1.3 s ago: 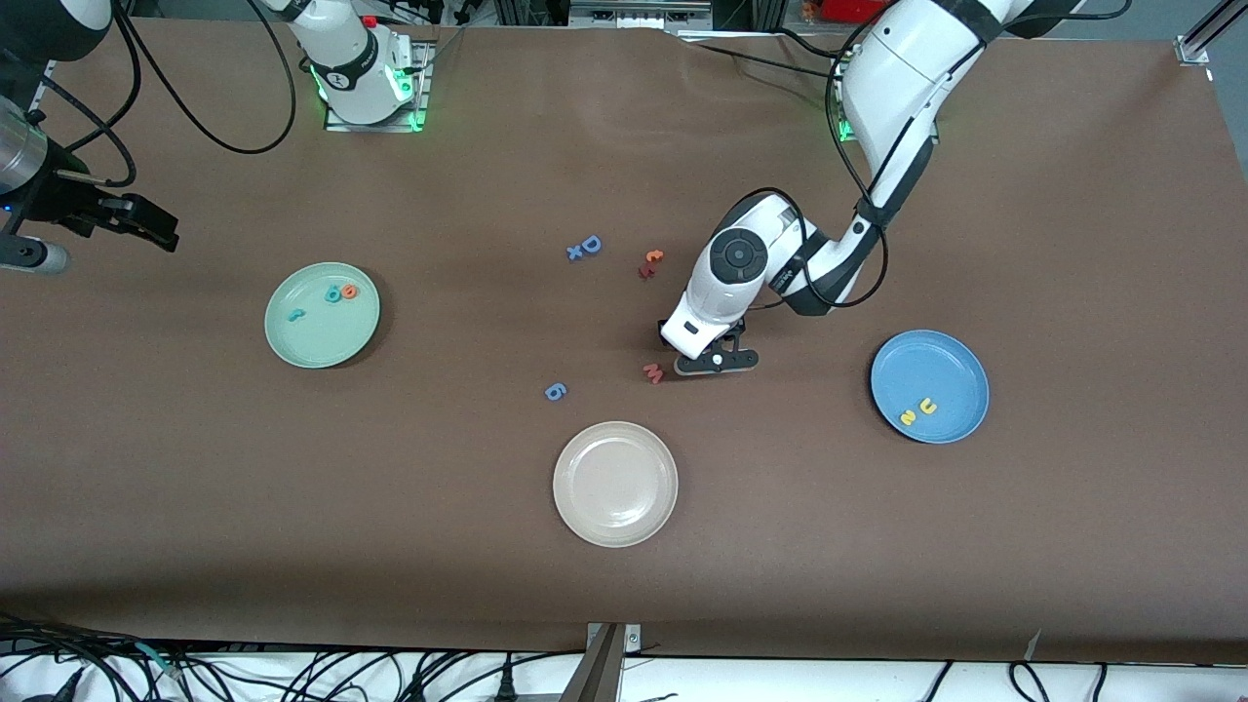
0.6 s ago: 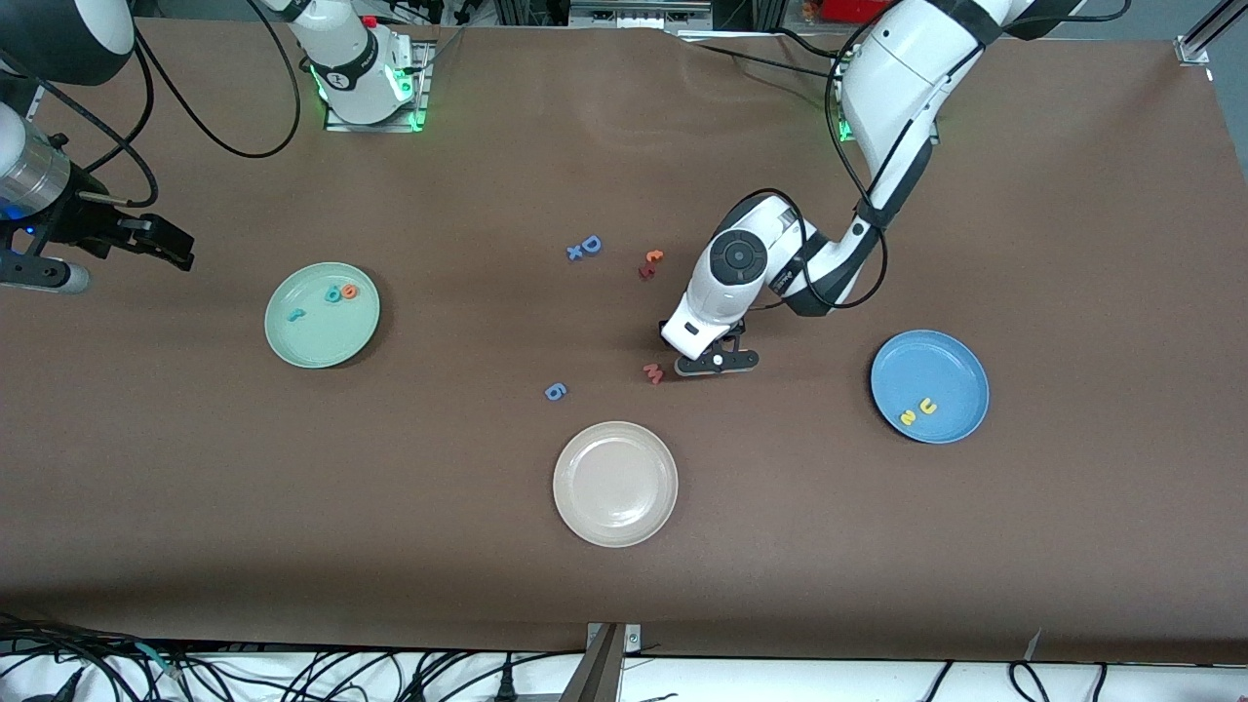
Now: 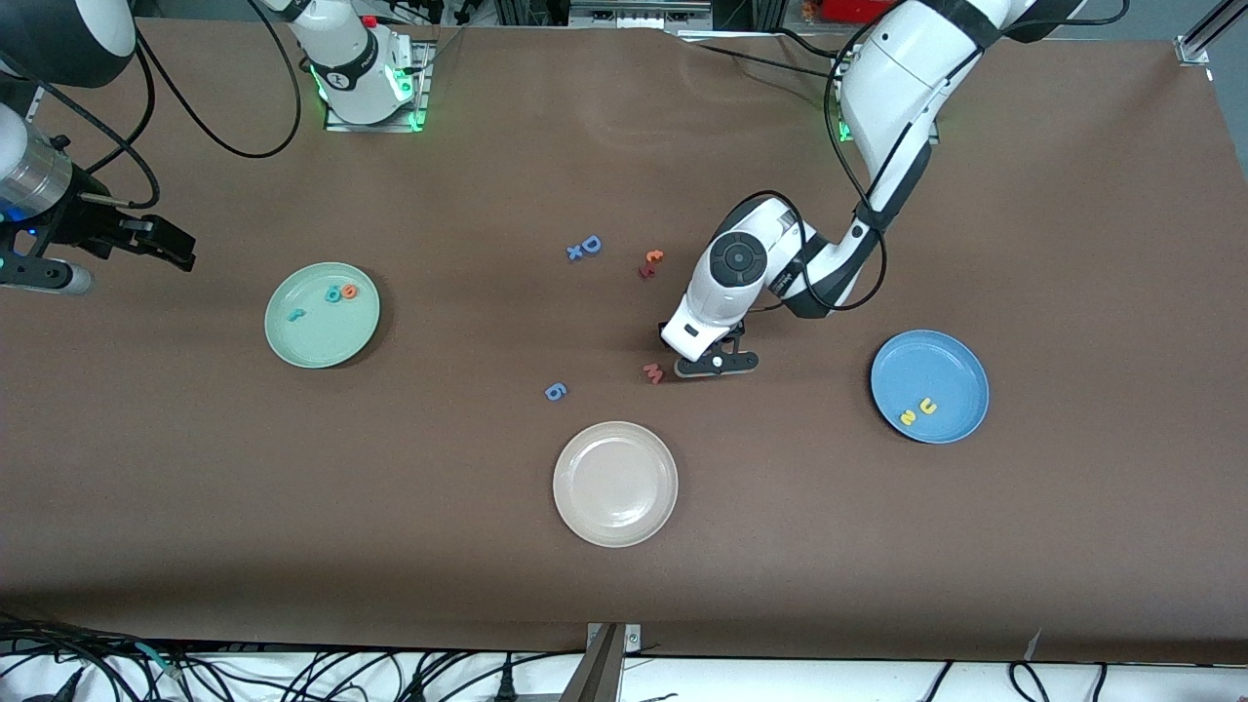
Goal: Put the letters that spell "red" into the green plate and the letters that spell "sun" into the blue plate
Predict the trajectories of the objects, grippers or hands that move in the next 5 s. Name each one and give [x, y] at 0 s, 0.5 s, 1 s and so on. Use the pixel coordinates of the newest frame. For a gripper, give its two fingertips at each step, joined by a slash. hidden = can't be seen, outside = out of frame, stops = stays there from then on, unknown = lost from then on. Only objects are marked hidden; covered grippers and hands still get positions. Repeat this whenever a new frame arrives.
robot's left gripper: [678, 345]/[704, 343] [681, 346]/[703, 344] [683, 346]/[701, 345] [684, 346]/[700, 345] [685, 346]/[702, 345] [701, 356]/[718, 355] [738, 366]/[756, 368] [798, 367]/[816, 371] [872, 376]/[890, 383] [916, 381]/[933, 389] [918, 378]/[946, 393]
robot's right gripper: [114, 253]/[189, 265] [120, 256]/[194, 267] [121, 259]/[195, 269] [125, 259]/[198, 269] [129, 260]/[201, 271] [130, 262]/[203, 273] [133, 267]/[205, 277] stops

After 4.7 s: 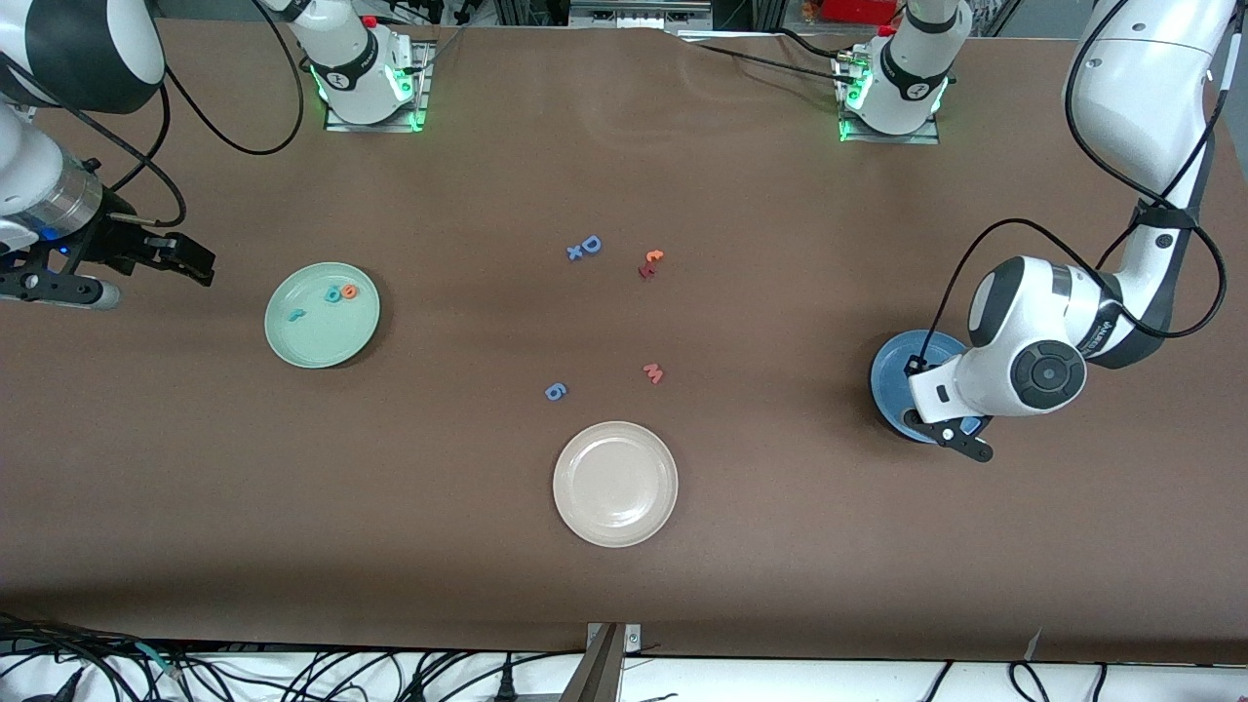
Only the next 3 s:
robot's left gripper: [920, 381]/[939, 390] [917, 383]/[962, 404] [927, 393]/[983, 417] [935, 392]/[995, 415] [964, 397]/[1028, 412] [1012, 374]/[1085, 387] [1033, 310]/[1113, 325]

